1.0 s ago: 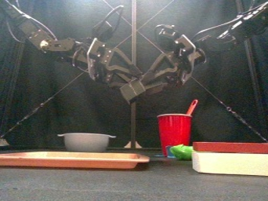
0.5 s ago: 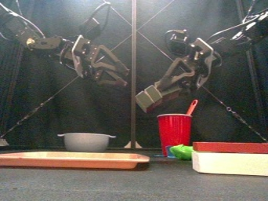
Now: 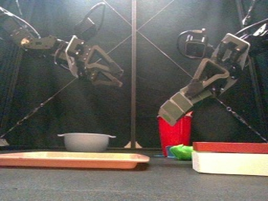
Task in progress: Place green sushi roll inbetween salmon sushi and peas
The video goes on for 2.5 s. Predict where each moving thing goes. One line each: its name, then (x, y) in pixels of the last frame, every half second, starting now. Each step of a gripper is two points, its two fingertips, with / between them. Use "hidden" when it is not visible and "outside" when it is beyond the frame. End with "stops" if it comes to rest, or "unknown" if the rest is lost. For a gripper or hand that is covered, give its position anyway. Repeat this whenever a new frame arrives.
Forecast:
green sushi roll block: (182, 104) (187, 124) (196, 141) (207, 150) (208, 152) (205, 152)
right gripper: (187, 96)/(186, 100) (189, 115)/(188, 118) (193, 131)/(191, 133) (196, 139)/(193, 138) (191, 144)/(188, 143) (191, 143)/(185, 142)

